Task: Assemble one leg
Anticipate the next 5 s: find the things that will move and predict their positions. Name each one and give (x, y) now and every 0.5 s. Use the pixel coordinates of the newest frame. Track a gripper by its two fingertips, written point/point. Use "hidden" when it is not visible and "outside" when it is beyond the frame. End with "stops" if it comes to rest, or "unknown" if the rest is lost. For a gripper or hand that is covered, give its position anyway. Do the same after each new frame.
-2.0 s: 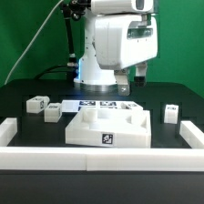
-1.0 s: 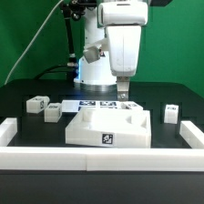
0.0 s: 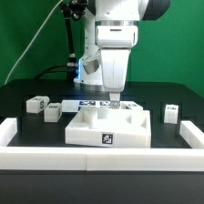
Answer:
white square tabletop: (110, 127) (110, 127) (110, 127) (110, 127) (109, 127) (108, 127) (108, 128) (114, 131) (128, 133) (141, 135) (145, 137)
gripper: (115, 107)/(116, 99) (115, 107)/(117, 100) (117, 115)/(121, 106) (109, 121)/(115, 112) (111, 119)/(113, 115) (112, 117)/(112, 116) (111, 118)/(111, 117) (112, 120)/(112, 119) (112, 120)/(112, 119) (133, 125)/(133, 125) (138, 128)/(138, 127)

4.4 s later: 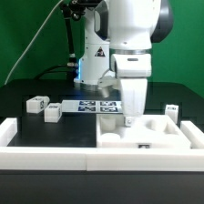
white square tabletop: (140, 135) (144, 136) (149, 138) stops
gripper: (129, 124)/(129, 123) (138, 128)/(138, 127) (139, 131)/(136, 124) (140, 133)/(136, 122) (140, 117)/(138, 109) (138, 112)/(143, 105) (138, 112)/(160, 107) (146, 111)/(174, 108) (150, 110)/(179, 110) (153, 110)/(181, 110) (155, 107)/(183, 107)

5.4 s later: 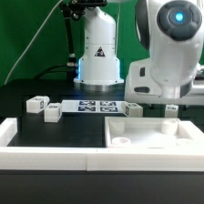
white table leg with tags: (171, 114) (171, 114) (169, 114) (167, 110) (166, 105) (167, 101) (167, 96) (165, 88) (167, 88) (173, 91) (178, 95)
gripper: (155, 108)/(182, 109) (156, 113)/(183, 114) (157, 114)/(180, 115) (162, 114)/(174, 114) (160, 105)/(173, 105) (160, 88)/(173, 88) (159, 96)/(172, 96) (161, 79)/(176, 78) (161, 80)/(176, 79) (161, 79)/(175, 78) (168, 79)/(183, 77)

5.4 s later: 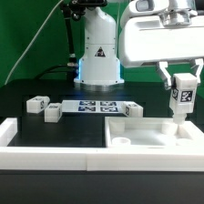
white table leg with tags: (183, 97) (183, 104) (186, 110) (190, 116) (190, 114) (187, 116) (187, 120) (186, 122) (185, 125) stops
gripper: (175, 87)/(191, 86) (173, 90)/(189, 89) (178, 105)/(194, 103) (181, 106)/(197, 105) (183, 103)/(199, 102) (179, 105)/(195, 104) (178, 111)/(194, 110) (176, 115)/(192, 114) (167, 116)/(201, 114) (166, 115)/(201, 113) (168, 111)/(202, 107)

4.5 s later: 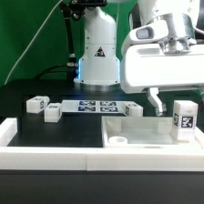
white square tabletop: (147, 137) (147, 137) (147, 137) (147, 137) (148, 137) (151, 137) (152, 137) stops
white table leg with tags: (185, 125) (185, 125) (185, 125) (185, 125) (186, 125) (186, 124) (186, 125) (186, 126) (189, 127) stops
gripper: (166, 115)/(201, 113) (168, 111)/(202, 107) (171, 109)/outside (170, 112)/outside (176, 114)/(200, 110) (179, 113)/(196, 111) (176, 113)/(194, 112) (178, 112)/(191, 113) (175, 112)/(196, 113) (174, 112)/outside (175, 115)/outside

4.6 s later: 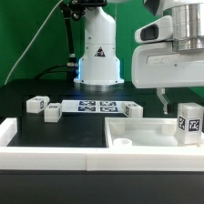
gripper: (174, 113)/outside (175, 115)/outside (182, 115)/outside (184, 115)/(201, 114) (179, 114)/(196, 115) (182, 113)/(193, 115) (187, 112)/(192, 114) (183, 112)/(199, 115) (181, 108)/outside (169, 112)/outside (175, 113)/(199, 113)

